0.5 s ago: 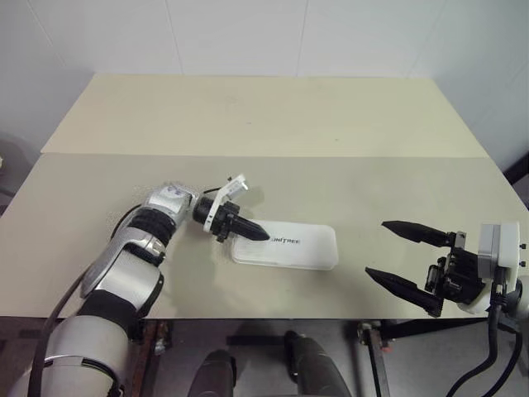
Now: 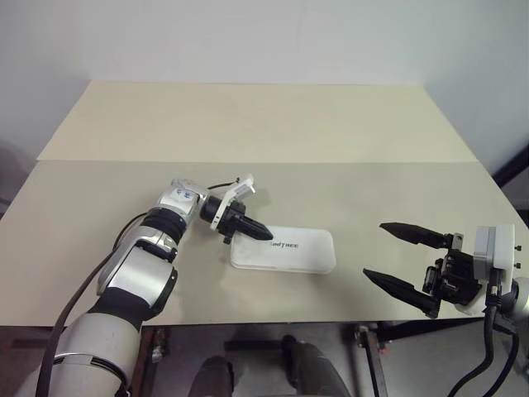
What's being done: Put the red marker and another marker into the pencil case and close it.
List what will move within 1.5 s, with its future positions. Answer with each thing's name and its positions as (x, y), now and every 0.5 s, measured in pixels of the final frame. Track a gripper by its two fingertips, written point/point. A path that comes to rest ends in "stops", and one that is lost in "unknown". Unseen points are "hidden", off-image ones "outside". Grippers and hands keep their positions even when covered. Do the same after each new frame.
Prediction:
left gripper: (274, 237)/(272, 239) (266, 207)/(265, 209) (217, 199)/(222, 225) (184, 203)/(193, 244)
right gripper: (379, 226)/(363, 270) (373, 216)/(358, 260) (366, 203)/(357, 245) (355, 197)/(349, 237)

